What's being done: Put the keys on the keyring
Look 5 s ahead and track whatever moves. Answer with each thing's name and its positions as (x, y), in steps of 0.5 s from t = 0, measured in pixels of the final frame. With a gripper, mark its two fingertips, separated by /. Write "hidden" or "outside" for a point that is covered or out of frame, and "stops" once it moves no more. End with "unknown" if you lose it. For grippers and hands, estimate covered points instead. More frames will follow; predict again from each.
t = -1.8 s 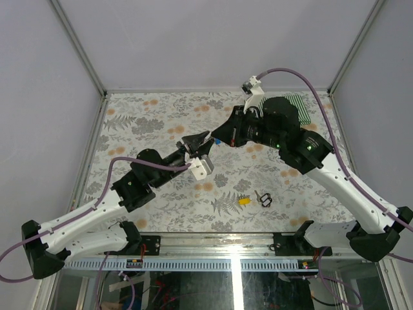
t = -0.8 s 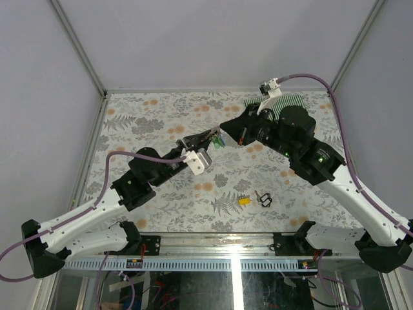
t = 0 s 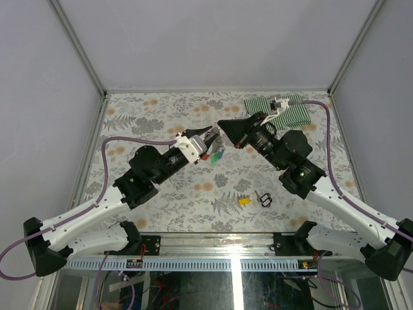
red-handled keyring with coloured keys: (215, 147) (216, 134) (223, 137) (226, 140) (225, 137) (226, 142) (220, 163) (208, 165) (205, 177) (205, 181) (205, 181)
robot's left gripper: (213, 127)/(218, 133) (211, 122)/(219, 130) (215, 113)/(225, 123) (217, 114)/(225, 122) (223, 118)/(225, 120) (225, 128)/(226, 130) (222, 155)/(223, 157) (215, 155)/(214, 158) (212, 166)/(210, 169) stops
robot's right gripper: (220, 121)/(220, 121) (223, 117)/(223, 117) (225, 115)/(225, 115) (226, 115)/(226, 115) (227, 114)/(227, 114) (231, 119)/(234, 116) (242, 141)/(246, 132) (236, 165)/(238, 153) (227, 165)/(228, 153) (216, 171)/(215, 160) (219, 166)/(218, 155)

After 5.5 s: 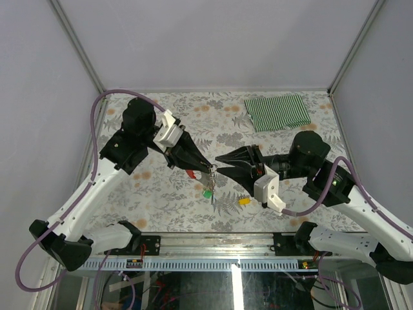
red-handled keyring with coloured keys: (205, 181) (205, 181) (206, 181) (223, 181) (226, 180) (224, 180) (223, 180) (221, 180) (219, 179) (213, 176) (211, 177)
robot's left gripper: (211, 168)/(210, 170) (212, 168)/(211, 170) (213, 167)/(211, 169) (214, 159)/(209, 174) (211, 149)/(211, 162) (220, 160)/(218, 171) (223, 164)/(222, 171) (224, 166)/(223, 169) (222, 168)/(222, 168) (214, 164)/(214, 164) (212, 167)/(212, 167)
robot's right gripper: (217, 169)/(216, 160) (213, 171)/(212, 167) (214, 170)/(214, 170) (221, 168)/(221, 168) (226, 168)/(226, 168) (224, 167)/(224, 167) (222, 166)/(222, 166) (221, 166)/(221, 166) (219, 167)/(221, 159) (221, 172)/(222, 161) (217, 170)/(217, 162)

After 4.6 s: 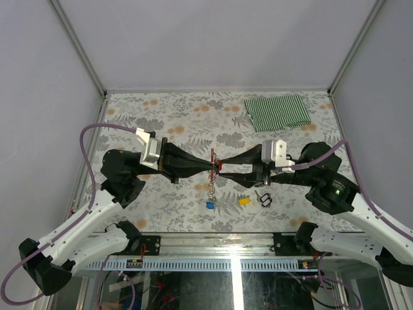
red-handled keyring with coloured keys: (212, 176) (211, 177) (217, 179) (213, 177) (223, 174) (218, 176) (219, 174) (221, 177) (221, 180) (219, 190) (218, 185)
robot's left gripper: (213, 164)/(213, 164) (212, 167)/(212, 167) (212, 169)/(212, 169) (211, 163)/(210, 171) (208, 160)/(208, 170) (216, 164)/(216, 175) (217, 162)/(217, 169) (221, 164)/(221, 168) (219, 169)/(219, 170) (217, 178)/(217, 178) (220, 178)/(220, 179)
robot's right gripper: (219, 173)/(220, 161) (216, 170)/(216, 163) (213, 168)/(213, 168) (217, 167)/(217, 167) (224, 167)/(224, 167) (221, 165)/(221, 165) (220, 165)/(220, 165) (221, 165)/(221, 165) (222, 169)/(223, 163) (228, 175)/(229, 170) (222, 178)/(222, 172)

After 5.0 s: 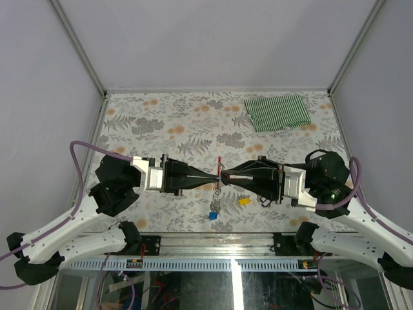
robot's left gripper: (220, 178)/(220, 179) (220, 178)/(220, 179) (221, 167)/(221, 173) (222, 167)/(222, 171) (222, 169)/(222, 169) (215, 172)/(215, 172) (213, 173)/(213, 174) (215, 175)/(215, 175) (216, 175)/(216, 177) (216, 172)/(217, 181) (218, 174)/(218, 184)
robot's right gripper: (222, 179)/(222, 173) (220, 178)/(220, 178) (223, 174)/(223, 174) (223, 170)/(223, 170) (223, 168)/(223, 168) (226, 172)/(227, 162) (228, 176)/(229, 166) (217, 178)/(218, 169) (216, 176)/(216, 176) (220, 177)/(220, 177) (221, 175)/(221, 175)

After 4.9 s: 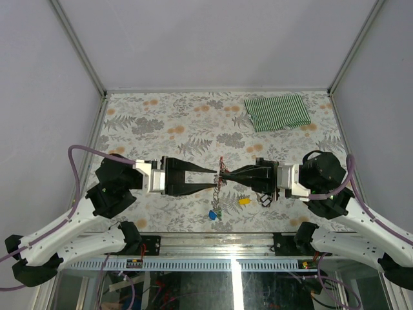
red-handled keyring with coloured keys: (218, 185) (219, 184) (218, 185) (212, 177) (209, 176) (206, 175) (205, 175) (205, 175) (205, 175) (208, 176) (210, 176)
key with black tag: (264, 200) (264, 200) (264, 200) (264, 200) (264, 201) (264, 202) (263, 203) (263, 204) (262, 204) (260, 206) (258, 207)
robot's left gripper: (218, 174)/(218, 184) (218, 176)/(218, 179) (219, 175)/(219, 175) (215, 170)/(215, 170) (211, 171)/(211, 171) (207, 167)/(208, 167) (207, 166)/(207, 166) (207, 166)/(207, 166) (207, 166)/(207, 167) (208, 167)/(208, 167) (210, 168)/(210, 169)
robot's right gripper: (221, 175)/(221, 175) (220, 176)/(220, 176) (221, 178)/(221, 173) (239, 170)/(245, 152) (243, 173)/(253, 167) (247, 194)/(259, 195) (255, 190)/(266, 194) (262, 191)/(275, 197) (255, 193)/(267, 198) (252, 193)/(261, 197) (260, 204)/(269, 209)

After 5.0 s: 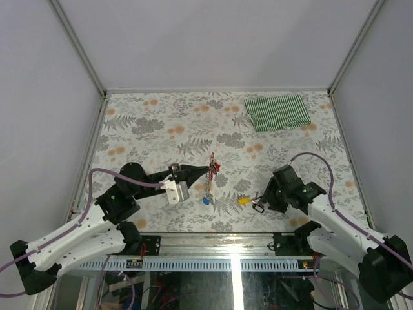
key with black tag: (258, 207) (257, 208) (257, 208) (256, 203) (251, 193) (235, 204) (232, 214) (231, 214) hidden hidden hidden
robot's right gripper: (260, 202)/(269, 207) (258, 207)/(263, 211) (260, 207)/(265, 211) (262, 208)/(262, 208) (260, 183)/(260, 183) (236, 200)/(236, 200) (231, 209)/(231, 209) (230, 210)/(232, 208) (230, 209)/(231, 208) (230, 208)/(230, 208) (228, 186)/(228, 186)

